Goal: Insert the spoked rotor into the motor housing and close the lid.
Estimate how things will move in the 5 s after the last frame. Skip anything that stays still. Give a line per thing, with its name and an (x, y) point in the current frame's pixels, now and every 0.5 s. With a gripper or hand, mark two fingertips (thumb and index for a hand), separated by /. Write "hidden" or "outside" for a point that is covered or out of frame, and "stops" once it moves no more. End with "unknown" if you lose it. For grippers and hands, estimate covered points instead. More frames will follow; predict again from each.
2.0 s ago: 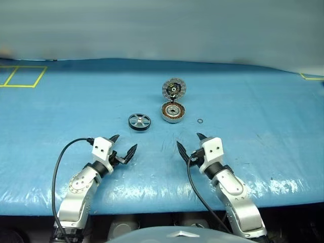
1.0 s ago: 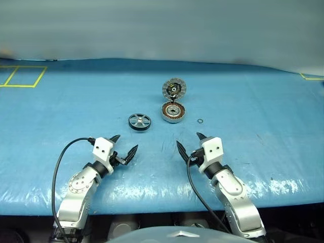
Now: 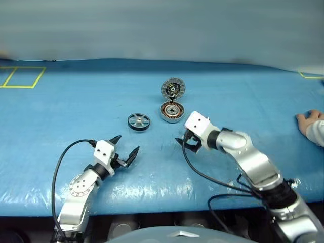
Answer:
round motor housing with copper coils: (173, 112) (173, 112) (173, 112) (169, 112) (170, 112) (171, 112) (166, 131) (154, 152) stops
round metal motor lid: (174, 89) (174, 89) (174, 89) (167, 90) (168, 89) (169, 89) (167, 107) (159, 126) (154, 126) stops
left gripper: (121, 135)/(140, 146) (124, 137)/(142, 149) (124, 139)/(142, 151) (123, 139)/(141, 150) (121, 140)/(140, 150) (121, 139)/(140, 150) (117, 141)/(136, 151) (116, 139)/(136, 150) (120, 140)/(138, 151) (128, 143)/(144, 160) (133, 147)/(150, 166)
right gripper: (175, 138)/(192, 129) (171, 128)/(186, 115) (168, 123)/(180, 107) (165, 124)/(175, 106) (162, 126)/(175, 107) (165, 124)/(175, 108) (160, 139)/(171, 125) (147, 161)/(159, 146) (144, 163)/(162, 141) (168, 143)/(181, 131) (188, 125)/(198, 122)

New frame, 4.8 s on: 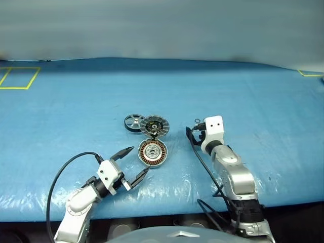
small dark ring washer: (197, 121) hidden hidden (161, 141) (155, 146) (152, 150) stops
right gripper: (186, 127)/(199, 123) (191, 123)/(197, 121) (192, 137)/(195, 135) (167, 141)/(170, 135) (151, 148)/(155, 142) (148, 151)/(152, 146) (147, 153)/(152, 145) (150, 152)/(153, 148) (153, 150)/(155, 148) (154, 152)/(155, 150) (153, 153)/(154, 151)

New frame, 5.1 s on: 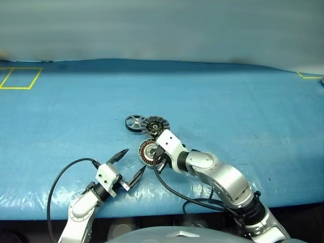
left gripper: (129, 148)/(146, 165) (129, 149)/(147, 165) (129, 150)/(146, 166) (129, 150)/(146, 167) (129, 150)/(146, 167) (129, 150)/(146, 167) (129, 149)/(146, 166) (124, 146)/(142, 160) (119, 143)/(137, 154) (113, 138)/(132, 147) (118, 116)/(132, 130)
right gripper: (152, 153)/(154, 151) (153, 152)/(154, 150) (152, 151)/(154, 149) (151, 152)/(153, 150) (151, 153)/(153, 151) (152, 149)/(153, 148) (153, 153)/(155, 151) (153, 153)/(155, 151) (153, 153)/(155, 151) (154, 150)/(155, 148) (162, 153)/(164, 151)

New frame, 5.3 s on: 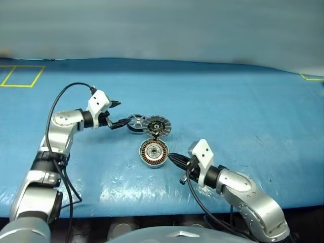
spoked rotor with black rim: (137, 124) (137, 123) (138, 122) (140, 120) (144, 114) (148, 108) (155, 102) (156, 102) (152, 108) (139, 124) (134, 133)
left gripper: (121, 103)/(132, 119) (131, 104)/(136, 122) (134, 110)/(138, 128) (134, 109)/(136, 127) (133, 109)/(136, 127) (133, 109)/(135, 127) (132, 108)/(136, 125) (133, 104)/(137, 121) (136, 101)/(140, 118) (143, 96)/(147, 115) (140, 99)/(143, 116)
human hand: outside outside outside outside outside (152, 108)/(149, 101) (171, 107)/(167, 100) (209, 113)/(200, 104) (209, 119)/(198, 110) (150, 126)/(142, 120) (170, 128)/(160, 122)

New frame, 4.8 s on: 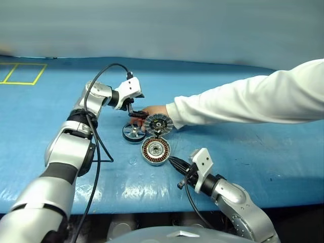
spoked rotor with black rim: (134, 133) (134, 133) (133, 133) (133, 133) (133, 133) (133, 133) (133, 133) (130, 135) (124, 129) (128, 139) (148, 143)
left gripper: (145, 97)/(149, 115) (135, 101)/(138, 119) (133, 110)/(132, 127) (132, 116)/(131, 131) (134, 120)/(131, 134) (135, 123)/(131, 135) (136, 126)/(130, 138) (133, 130)/(130, 140) (127, 123)/(123, 131) (129, 133)/(125, 142) (149, 137)/(145, 147)
human hand: (142, 130)/(131, 123) (209, 127)/(202, 122) (314, 138)/(316, 133) (320, 150)/(318, 142) (322, 153)/(318, 145) (322, 153)/(318, 145) (322, 153)/(318, 145) (322, 153)/(318, 145) (322, 152)/(317, 144) (323, 153)/(320, 146) (323, 153)/(320, 146)

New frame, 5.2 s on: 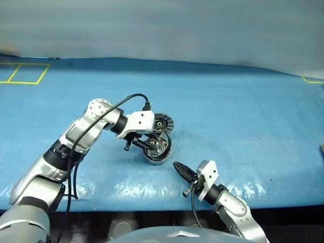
round metal motor lid: (159, 124) (159, 124) (159, 124) (159, 124) (158, 124) (158, 124) (156, 125) (152, 139) (150, 149) stops
left gripper: (158, 139)/(154, 149) (156, 138)/(152, 149) (157, 136)/(150, 152) (154, 139)/(150, 152) (145, 145)/(150, 149) (141, 157)/(146, 161) (141, 159)/(143, 161) (139, 161)/(140, 162) (136, 162)/(138, 163) stops
right gripper: (173, 163)/(174, 161) (172, 163)/(174, 161) (172, 163)/(174, 161) (175, 158)/(177, 156) (180, 149)/(182, 147) (179, 114)/(181, 112) (158, 115)/(159, 112) (148, 141)/(148, 139) (145, 155)/(148, 151) (142, 150)/(153, 140) (137, 153)/(153, 138)
human hand: (323, 153)/(320, 146) (323, 153)/(321, 146) (323, 153)/(321, 147) (323, 153)/(320, 145) (322, 153)/(318, 143) (323, 150)/(321, 143) (323, 150)/(320, 140) (322, 150)/(317, 138) (321, 151)/(316, 137) (322, 151)/(318, 139) (322, 151)/(318, 139)

